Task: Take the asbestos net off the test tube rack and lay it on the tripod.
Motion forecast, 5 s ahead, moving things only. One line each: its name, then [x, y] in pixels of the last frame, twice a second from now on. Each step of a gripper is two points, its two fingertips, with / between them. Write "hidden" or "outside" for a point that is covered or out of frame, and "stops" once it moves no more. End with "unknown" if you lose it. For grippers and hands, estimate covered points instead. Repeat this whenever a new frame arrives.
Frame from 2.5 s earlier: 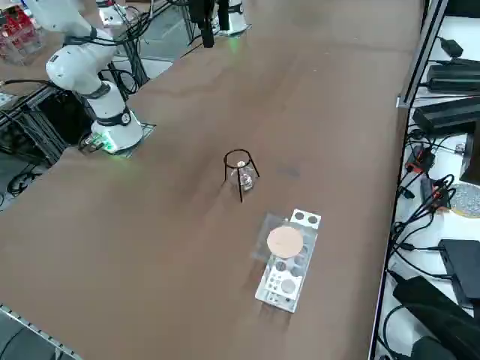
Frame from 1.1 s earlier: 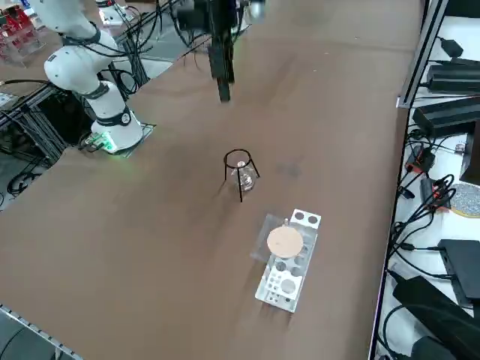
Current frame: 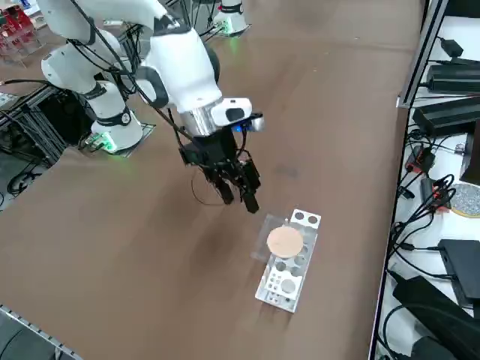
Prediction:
square wire-mesh asbestos net: [285, 241] [285, 241] [285, 241] [285, 241] [285, 241] [286, 242] [288, 243] [285, 243] [280, 223] [274, 198] [269, 174]
gripper: [253, 210]/[229, 203] [268, 215]/[241, 214] [270, 222]/[246, 221] [275, 230]/[252, 229] [278, 233]/[255, 234] [276, 235]/[259, 235] [271, 237]/[267, 237] [269, 233]/[269, 233] [263, 209]/[263, 209] [266, 180]/[266, 180] [260, 159]/[260, 159]

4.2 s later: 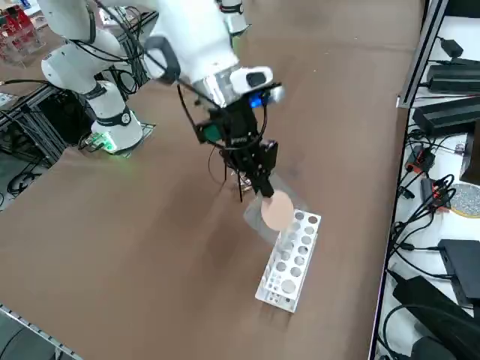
square wire-mesh asbestos net: [277, 210] [272, 186] [267, 163] [263, 140] [261, 119] [258, 111] [254, 115] [252, 125] [250, 131] [247, 137] [245, 140]
gripper: [264, 194]/[264, 194] [263, 171]/[263, 171] [259, 147]/[259, 147] [263, 116]/[263, 116] [263, 95]/[263, 95] [263, 96]/[263, 96] [258, 103]/[258, 104] [257, 114]/[257, 114] [255, 122]/[255, 122] [252, 126]/[252, 127] [251, 130]/[251, 130]

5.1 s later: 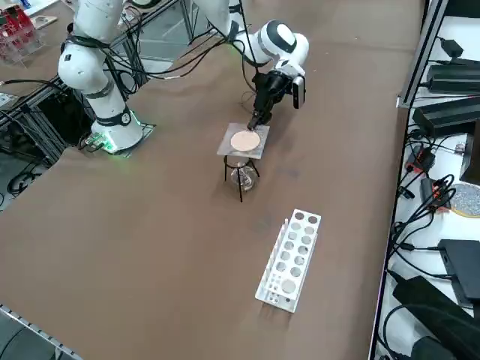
square wire-mesh asbestos net: [245, 141] [241, 146] [238, 150] [236, 153] [234, 156] stops
gripper: [250, 131]/[250, 131] [247, 136]/[247, 136] [244, 140]/[244, 140] [241, 145]/[241, 146] [239, 146]/[240, 147] [237, 146]/[238, 149] [236, 147]/[237, 151] [236, 147]/[237, 151] [237, 145]/[238, 151] [241, 135]/[244, 150] [250, 115]/[253, 125]

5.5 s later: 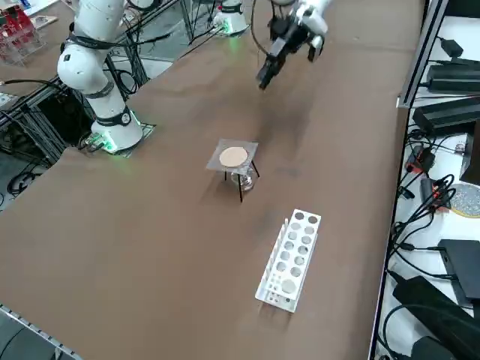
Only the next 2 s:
gripper: [259, 80]/[262, 87] [257, 66]/[263, 63] [253, 58]/[261, 45] [244, 50]/[257, 33] [219, 52]/[234, 35]

